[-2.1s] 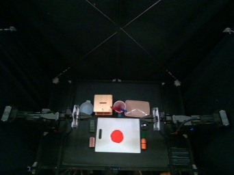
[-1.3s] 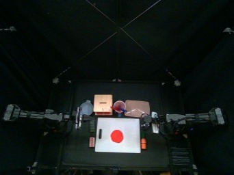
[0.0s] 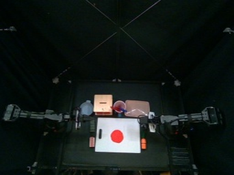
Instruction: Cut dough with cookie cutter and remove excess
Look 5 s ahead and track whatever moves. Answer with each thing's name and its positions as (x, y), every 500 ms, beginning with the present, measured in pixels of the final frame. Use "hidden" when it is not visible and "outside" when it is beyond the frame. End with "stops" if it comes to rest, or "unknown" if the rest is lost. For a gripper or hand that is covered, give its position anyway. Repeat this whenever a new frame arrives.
round metal cookie cutter: (144, 126) (144, 126) (134, 129) (125, 131) (119, 133) hidden hidden hidden (117, 135) stops
robot's left gripper: (90, 119) (90, 119) (90, 119) (90, 118) (89, 118) (89, 118) (89, 119) (89, 119) (94, 123) (105, 131) (110, 135)
robot's right gripper: (144, 123) (143, 124) (137, 126) (125, 131) (117, 133) (116, 133) (116, 133) (116, 133) (119, 133) (125, 133) (124, 134)

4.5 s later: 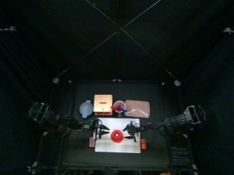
robot's left gripper: (105, 131) (110, 135) (111, 136) stops
robot's right gripper: (125, 133) (124, 134) (121, 132) (120, 133) (120, 134) (120, 136) (121, 137) stops

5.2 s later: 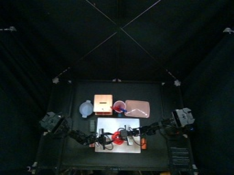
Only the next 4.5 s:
round metal cookie cutter: (118, 137) (118, 137) (118, 137) (118, 137) (119, 137) (129, 130) (132, 126) stops
robot's left gripper: (111, 138) (110, 136) (111, 137) (110, 137) (110, 137) (110, 136) (111, 134) (111, 133) (111, 131) (105, 137)
robot's right gripper: (121, 138) (120, 138) (119, 138) (119, 138) (119, 137) (129, 129) (133, 123) (134, 123) (135, 127) (133, 132)

